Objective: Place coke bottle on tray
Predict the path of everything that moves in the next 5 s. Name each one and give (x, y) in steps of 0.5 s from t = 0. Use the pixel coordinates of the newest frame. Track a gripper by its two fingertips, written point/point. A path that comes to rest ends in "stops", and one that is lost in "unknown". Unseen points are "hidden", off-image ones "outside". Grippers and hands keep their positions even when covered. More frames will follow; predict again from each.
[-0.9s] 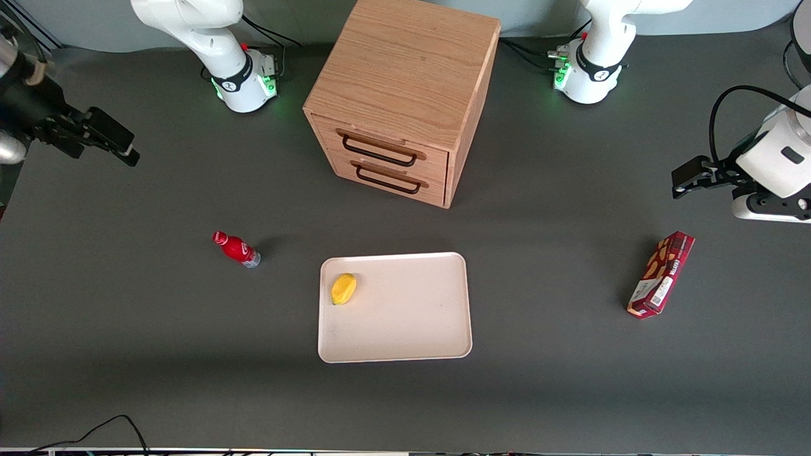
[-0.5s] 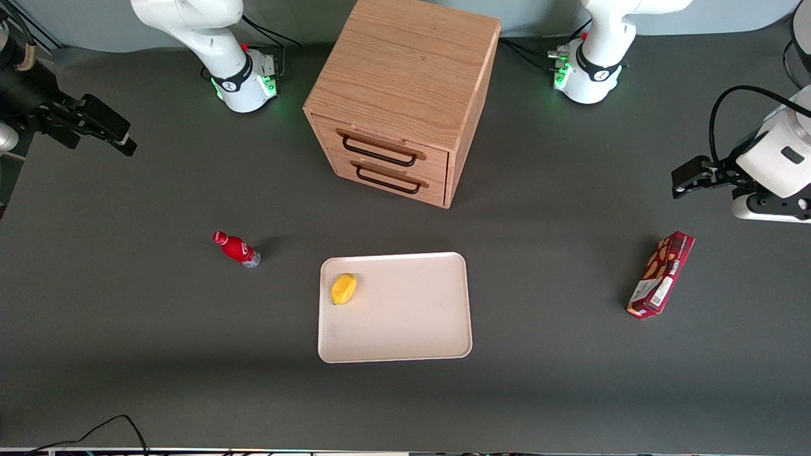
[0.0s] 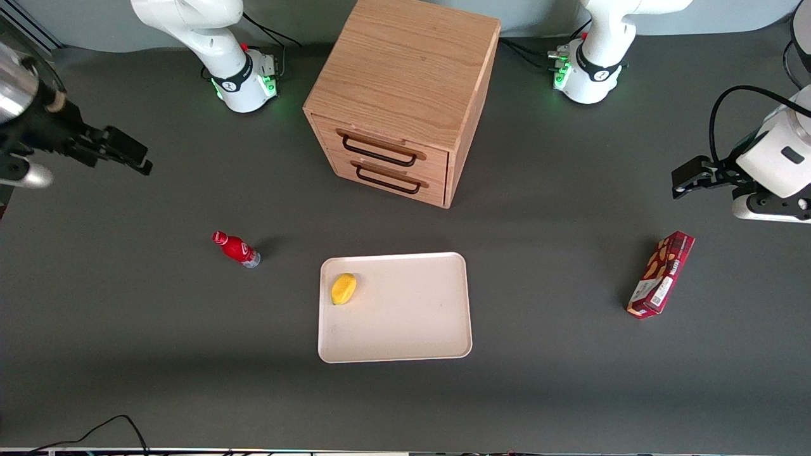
red coke bottle: (238, 250) (238, 250) (238, 250) (238, 250) (236, 253) (240, 262) (273, 285) (305, 309) (324, 326) (329, 333) (329, 333)
gripper: (99, 163)/(149, 170) (162, 229)/(201, 237) (200, 240)/(234, 246) (212, 235)/(243, 242) (223, 240)/(235, 242) (202, 246)/(216, 248) (235, 263)/(251, 263) (289, 303)/(304, 303) (312, 315)/(326, 315) (313, 325)/(328, 325) (278, 326)/(321, 325)

